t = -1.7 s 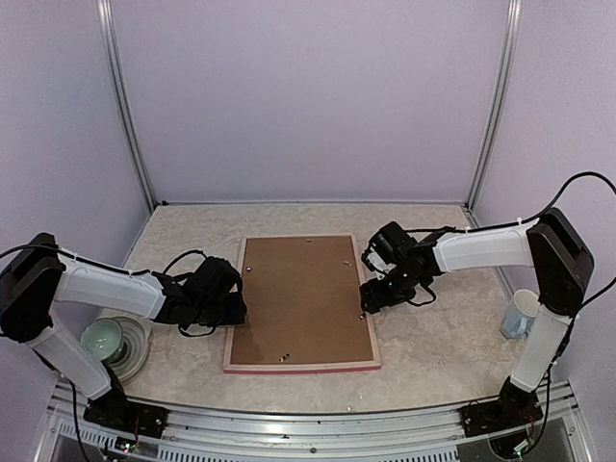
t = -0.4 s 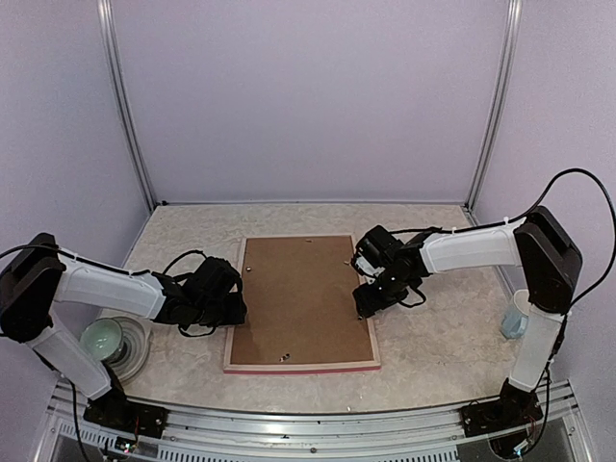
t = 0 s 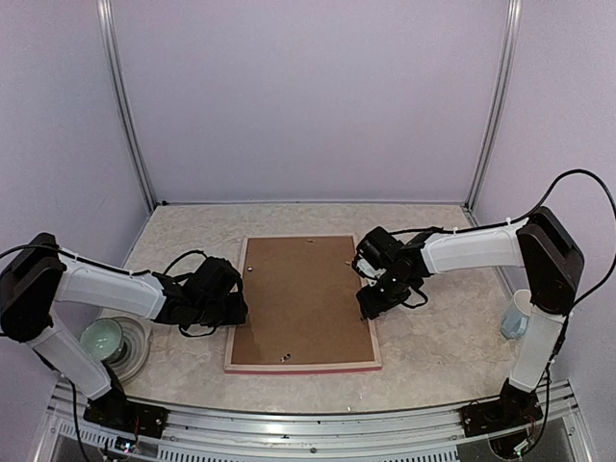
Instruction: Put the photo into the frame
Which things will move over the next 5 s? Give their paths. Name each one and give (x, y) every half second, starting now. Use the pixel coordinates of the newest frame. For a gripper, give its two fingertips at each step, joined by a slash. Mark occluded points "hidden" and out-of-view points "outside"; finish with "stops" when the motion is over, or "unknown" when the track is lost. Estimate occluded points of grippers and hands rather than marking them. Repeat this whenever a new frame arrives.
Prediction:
robot's right gripper: (365, 314)/(384, 304) (364, 317)/(382, 306) (363, 314)/(383, 305) (359, 320)/(379, 310) (360, 323)/(378, 313) (361, 323)/(376, 314) (359, 321)/(376, 312) stops

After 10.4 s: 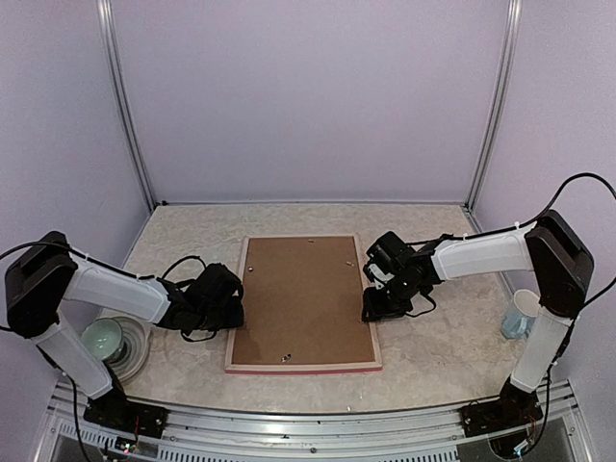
robot's left gripper: (229, 314)/(241, 312) (230, 316)/(240, 314) (232, 317)/(241, 316) (219, 306)/(232, 304) (213, 280)/(228, 276) (222, 260)/(238, 255) (231, 266)/(246, 264) (233, 266)/(248, 263) stops
robot's right gripper: (364, 318)/(378, 316) (364, 318)/(378, 316) (364, 317)/(377, 316) (358, 312)/(378, 309) (354, 278)/(388, 273) (363, 240)/(395, 239) (358, 248)/(389, 246) (358, 252)/(389, 251) stops

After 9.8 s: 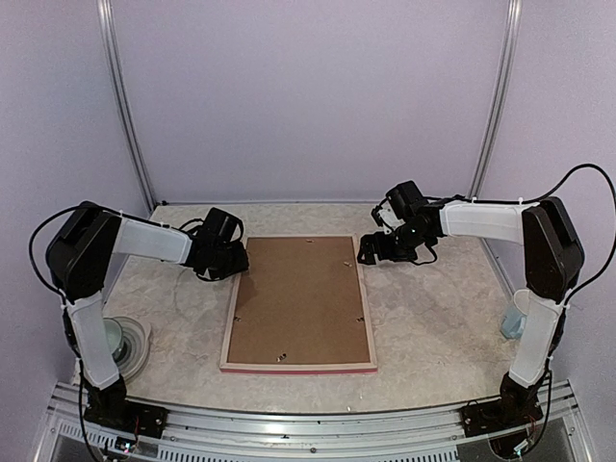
robot's left gripper: (236, 268)/(246, 264) (236, 271)/(246, 268) (236, 271)/(245, 267) (237, 269)/(243, 267) (235, 270)/(242, 267) (221, 270)/(232, 265) (219, 273)/(232, 267) (227, 281)/(240, 276) (232, 283)/(244, 278) stops
robot's right gripper: (359, 260)/(389, 258) (360, 261)/(390, 259) (349, 242)/(375, 239) (348, 248)/(374, 244) (351, 255)/(379, 250) (346, 252)/(373, 245) (345, 255)/(368, 248) (345, 258)/(367, 251) stops

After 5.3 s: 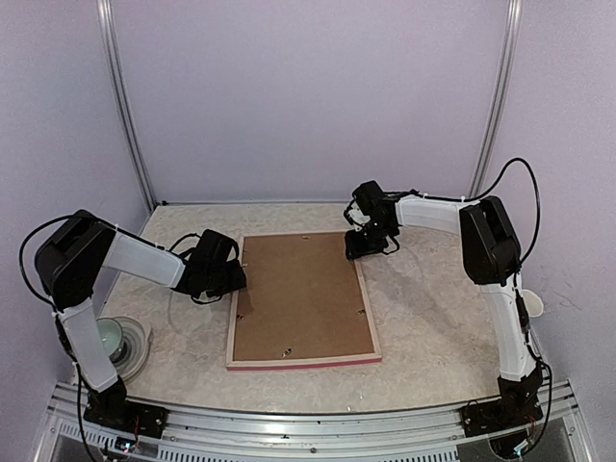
robot's left gripper: (232, 282)/(245, 278) (232, 282)/(244, 278) (232, 282)/(244, 278) (232, 282)/(244, 278) (231, 282)/(242, 278) (233, 282)/(240, 278) (229, 282)/(239, 278) (226, 256)/(239, 250) (228, 270)/(240, 266) (233, 268)/(245, 265) (235, 267)/(244, 265)

